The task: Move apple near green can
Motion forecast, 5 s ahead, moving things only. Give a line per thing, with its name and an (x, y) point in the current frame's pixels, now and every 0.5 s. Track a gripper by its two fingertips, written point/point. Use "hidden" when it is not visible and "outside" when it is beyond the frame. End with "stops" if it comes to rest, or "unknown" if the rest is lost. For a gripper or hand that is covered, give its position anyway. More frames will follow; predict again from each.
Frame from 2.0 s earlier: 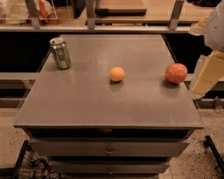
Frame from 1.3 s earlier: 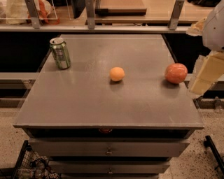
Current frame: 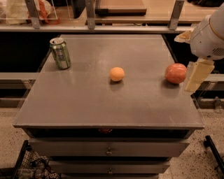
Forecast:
red apple: (176, 73) (176, 73) (176, 73) (176, 73) (176, 73) (176, 73) (175, 72) (177, 69) (181, 59) (177, 57) (173, 54)
robot gripper: (175, 40)/(186, 93) (175, 39)/(190, 90) (175, 42)/(192, 89) (175, 47)/(191, 90) (173, 49)/(189, 89) (171, 53)/(184, 86) (171, 60)/(179, 80) (174, 57)/(182, 77) (177, 48)/(185, 69) (174, 45)/(181, 66) (171, 42)/(177, 64)

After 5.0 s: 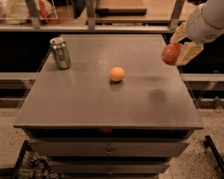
red apple: (173, 54) (158, 43) (146, 38) (133, 37) (120, 35) (107, 36) (93, 41) (86, 45) (81, 49) (80, 51) (79, 54)
robot gripper: (171, 42)/(177, 64) (156, 31)/(162, 54) (144, 26)/(150, 49) (132, 25)/(136, 46) (119, 24)/(123, 44) (106, 25)/(109, 44) (92, 31)/(96, 49) (85, 35)/(89, 53) (80, 38)/(84, 56) (78, 41)/(83, 58) (77, 43)/(81, 59)

